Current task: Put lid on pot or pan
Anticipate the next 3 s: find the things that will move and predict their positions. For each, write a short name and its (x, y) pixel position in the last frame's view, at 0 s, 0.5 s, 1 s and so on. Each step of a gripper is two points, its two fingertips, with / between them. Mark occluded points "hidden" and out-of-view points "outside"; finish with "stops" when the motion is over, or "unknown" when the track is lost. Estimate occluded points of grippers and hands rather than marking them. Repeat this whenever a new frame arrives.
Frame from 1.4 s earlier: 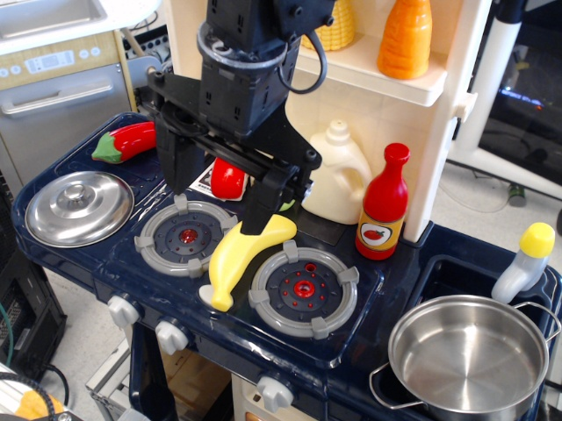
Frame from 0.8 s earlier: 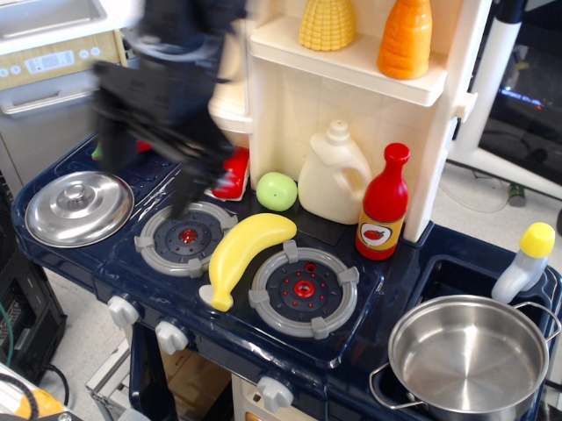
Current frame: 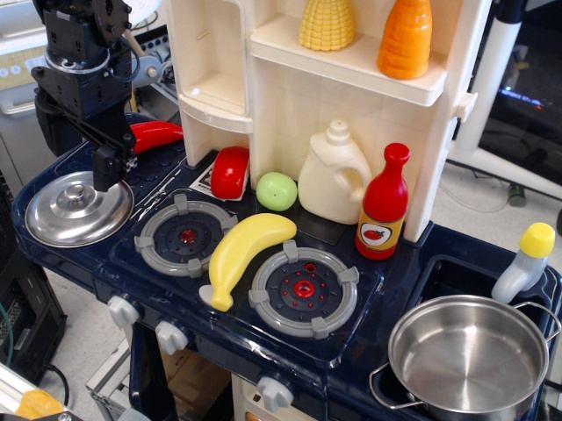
silver metal lid: (79, 209) (79, 209) (79, 209) (82, 204) (130, 202) (237, 236) (394, 296)
black robot gripper: (60, 154)/(102, 189) (56, 162)/(91, 195) (52, 176)/(79, 208) (72, 191)/(83, 201) (117, 185)/(139, 198) (219, 214)/(249, 225) (373, 278)/(406, 287)

